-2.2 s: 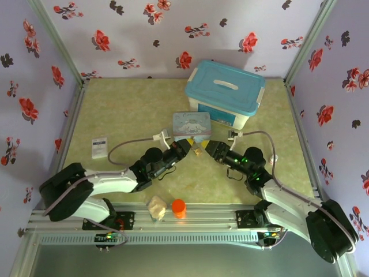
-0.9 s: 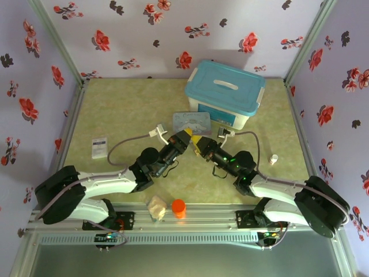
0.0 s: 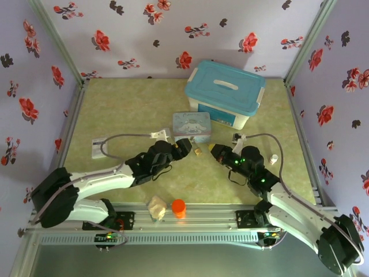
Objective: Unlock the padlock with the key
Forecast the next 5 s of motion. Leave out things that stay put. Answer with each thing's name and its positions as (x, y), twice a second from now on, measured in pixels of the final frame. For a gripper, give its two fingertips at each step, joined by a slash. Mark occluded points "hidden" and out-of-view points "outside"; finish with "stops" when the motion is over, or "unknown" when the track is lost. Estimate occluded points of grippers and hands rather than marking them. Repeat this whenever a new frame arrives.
small brass padlock: (197, 151) hidden hidden hidden hidden hidden hidden (192, 149) (193, 145) stops
small metal key: (207, 147) (209, 151) (210, 154) (210, 160) (209, 158) (206, 156) (202, 154) (200, 151) (200, 148) stops
robot's left gripper: (178, 145)/(189, 141) (185, 155)/(196, 153) (192, 151)/(201, 149) (195, 147)/(201, 146) (196, 146)/(199, 146) (196, 147)/(197, 147) (192, 149)/(193, 148) (192, 145)/(193, 144) (192, 141)/(193, 140) stops
robot's right gripper: (211, 146)/(211, 146) (214, 154)/(214, 154) (215, 156)/(215, 156) (213, 161)/(213, 161) (212, 159)/(212, 159) (208, 154)/(208, 154) (202, 155)/(202, 155) (202, 152)/(202, 152) (203, 150)/(203, 150) (203, 149)/(203, 149) (201, 148)/(201, 148)

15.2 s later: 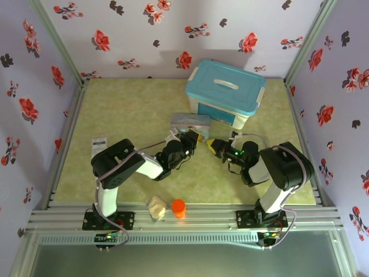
robot's right gripper: (207, 142)/(207, 142) (208, 144)/(208, 144) (209, 149)/(209, 149) (209, 148)/(209, 148) (211, 144)/(211, 144) (211, 142)/(211, 142) (212, 144)/(212, 144) (212, 146)/(212, 146) (215, 149)/(215, 149) (212, 148)/(212, 148) (211, 147)/(211, 147)

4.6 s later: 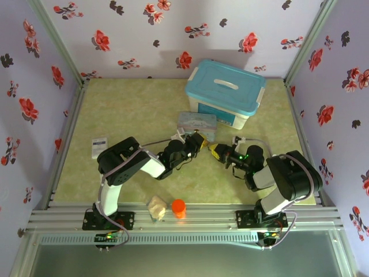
small brass padlock: (204, 142) (204, 141) (204, 142) (204, 142) (204, 141) (205, 141) (205, 140) (206, 142) (205, 145) (205, 148) (205, 151)
small metal key: (208, 146) (208, 145) (211, 148) (209, 147) (208, 145) (209, 145) (210, 145) (210, 146) (210, 149) (210, 151) (210, 153)
robot's left gripper: (205, 138)/(205, 137) (205, 138)/(206, 137) (205, 138)/(205, 137) (205, 138)/(205, 137) (204, 138)/(204, 137) (204, 138)/(205, 137) (206, 137)/(207, 136) (207, 138)/(207, 136) (206, 143)/(206, 142) stops

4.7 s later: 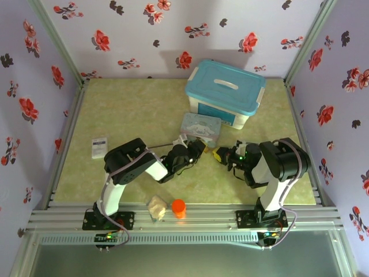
light blue tin box: (201, 129) (201, 132) (202, 134) (202, 135) stops
small brass padlock: (205, 149) (205, 152) (206, 155) (206, 156) (208, 159) (206, 158) (204, 158) (204, 158) (204, 158) (205, 156) (204, 155)
small metal key: (211, 151) (210, 155) (209, 158) (209, 159) (211, 162) (210, 162) (209, 162) (208, 162) (208, 162) (209, 160) (209, 159)
robot's left gripper: (207, 146)/(207, 145) (207, 147)/(208, 146) (206, 153)/(207, 152) (207, 153)/(207, 152) (209, 156)/(210, 155) (205, 154)/(206, 153) (205, 154)/(205, 153) (205, 153)/(205, 152) (205, 154)/(206, 153) (206, 152)/(206, 151) (205, 151)/(206, 150)
robot's right gripper: (213, 151)/(213, 151) (211, 154)/(211, 154) (212, 156)/(212, 156) (211, 157)/(211, 157) (212, 157)/(212, 157) (214, 157)/(215, 160) (213, 156)/(213, 156) (211, 169)/(211, 169) (207, 167)/(207, 167) (208, 166)/(210, 167) (212, 160)/(214, 161)

